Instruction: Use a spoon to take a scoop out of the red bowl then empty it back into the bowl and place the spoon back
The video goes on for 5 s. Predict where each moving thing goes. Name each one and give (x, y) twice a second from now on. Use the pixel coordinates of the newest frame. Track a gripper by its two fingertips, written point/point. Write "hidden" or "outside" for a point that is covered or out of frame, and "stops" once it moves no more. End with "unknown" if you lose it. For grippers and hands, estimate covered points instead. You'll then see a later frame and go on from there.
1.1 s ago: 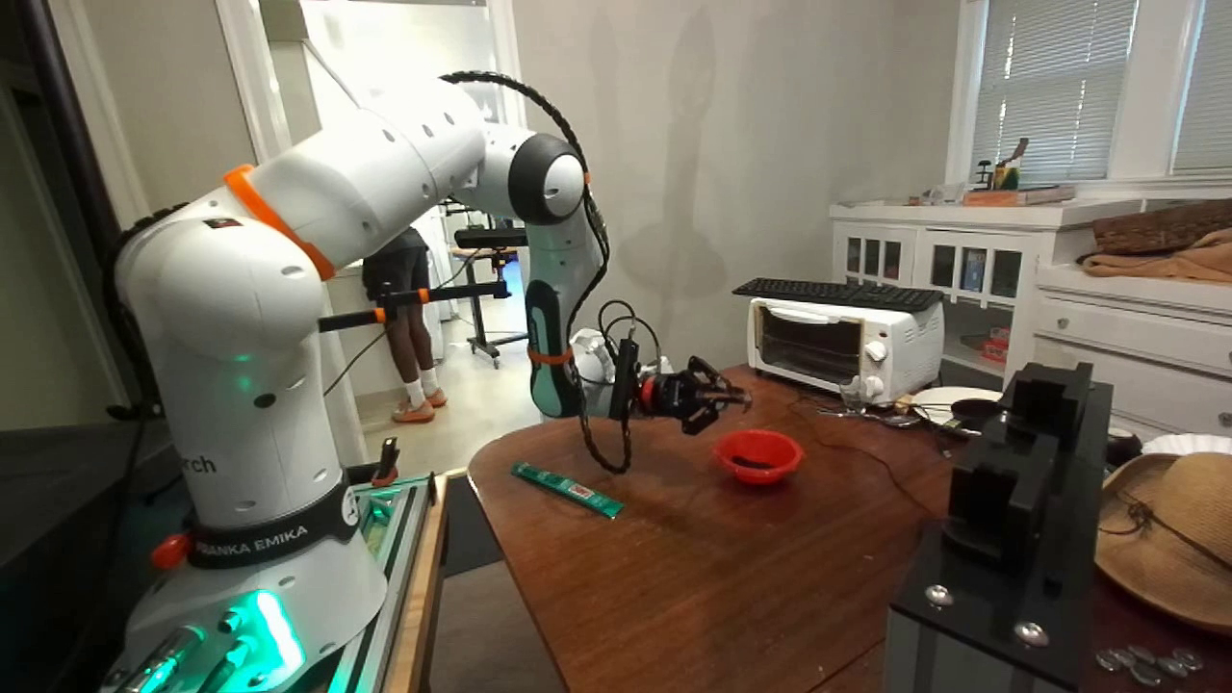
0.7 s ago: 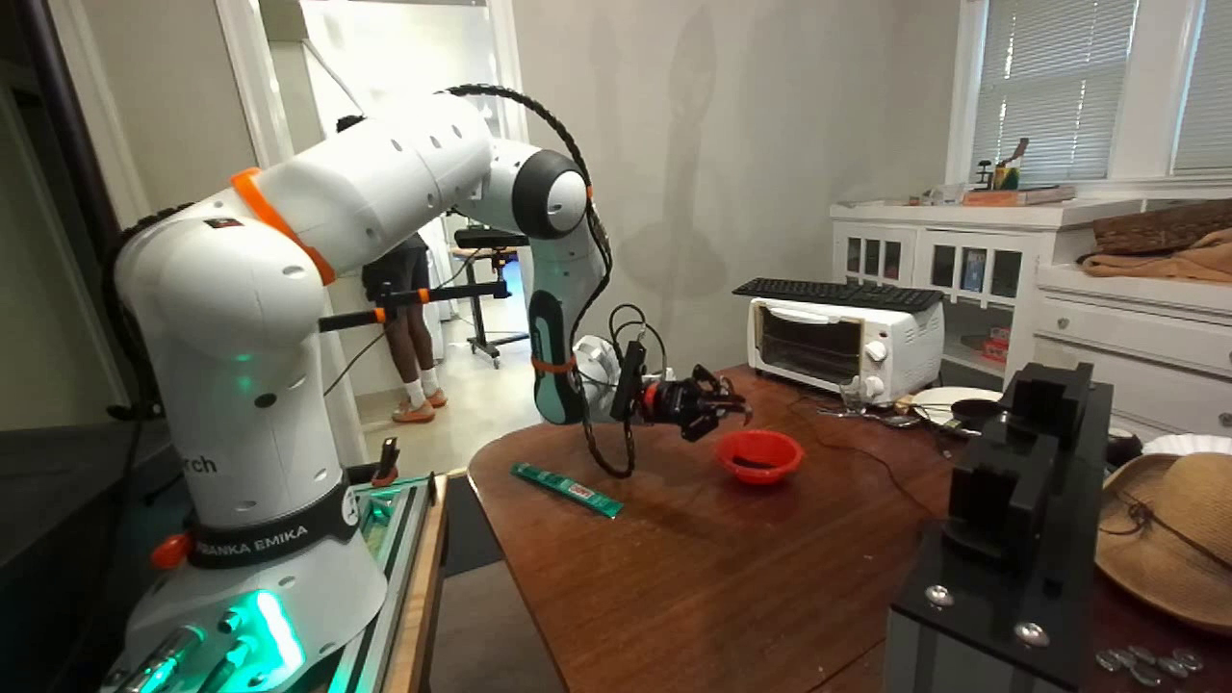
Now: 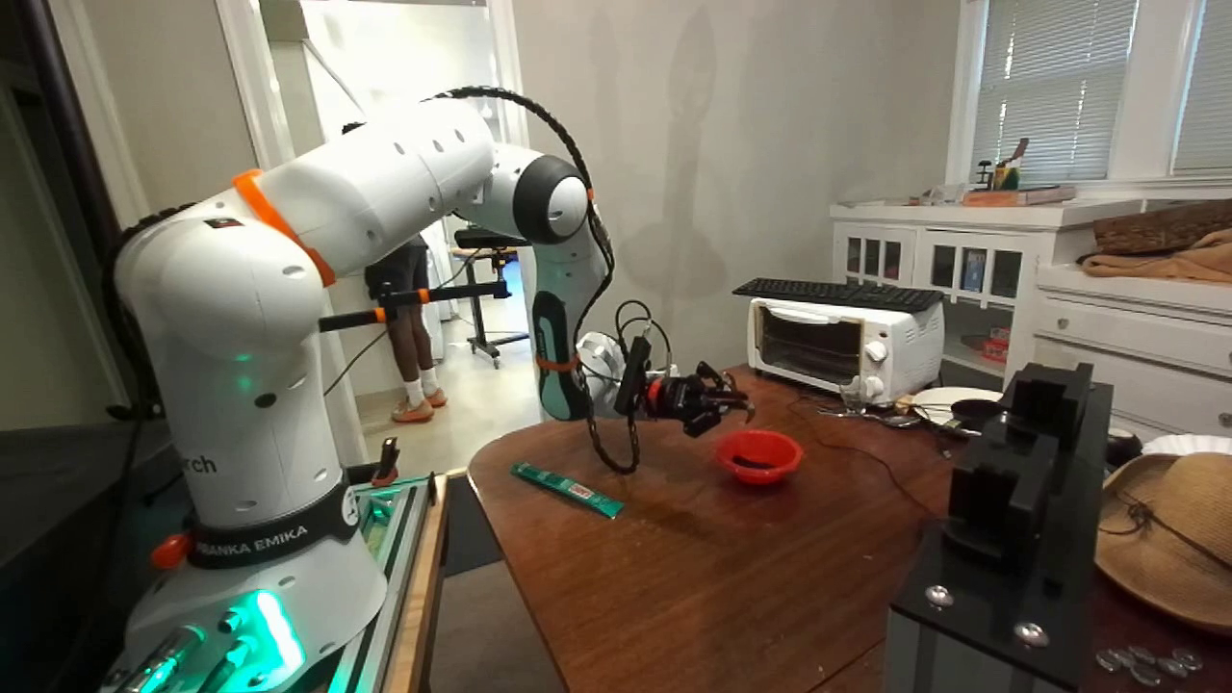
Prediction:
metal spoon: (745, 408) (744, 420) (748, 427) (750, 439) (746, 454) (739, 449) (732, 427) (729, 427) (719, 455) (705, 497) (716, 508)
gripper: (745, 394)/(744, 400) (747, 407)/(745, 413) (753, 422)/(750, 428) (756, 432)/(753, 438) (757, 454)/(753, 459) (745, 449)/(741, 452) (737, 425)/(733, 429) (731, 426)/(725, 428) (741, 436)/(735, 435) (695, 530)/(688, 527) (721, 511)/(714, 509)

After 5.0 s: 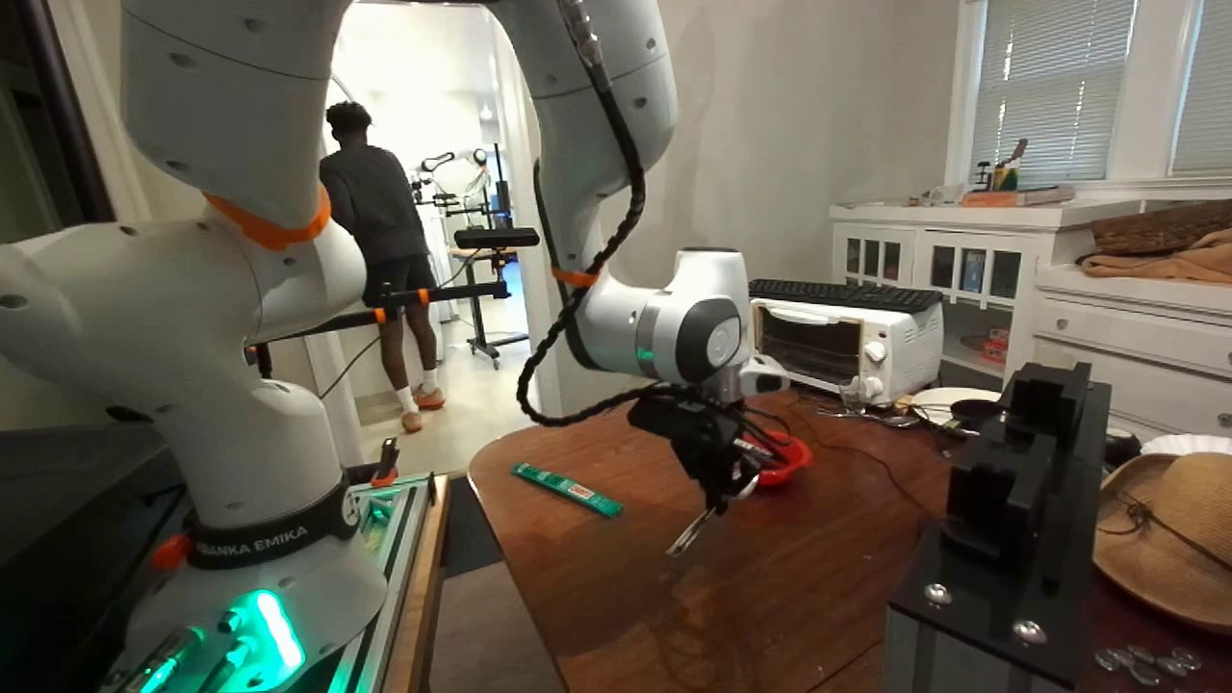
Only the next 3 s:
metal spoon: (716, 508) (788, 478) (791, 504) (783, 528) (780, 543) (789, 552) (789, 552)
gripper: (721, 511)/(714, 509) (795, 476)/(787, 473) (797, 505)/(789, 502) (790, 529)/(783, 526) (781, 545)/(774, 541) (793, 552)/(786, 549) (809, 544)/(779, 532)

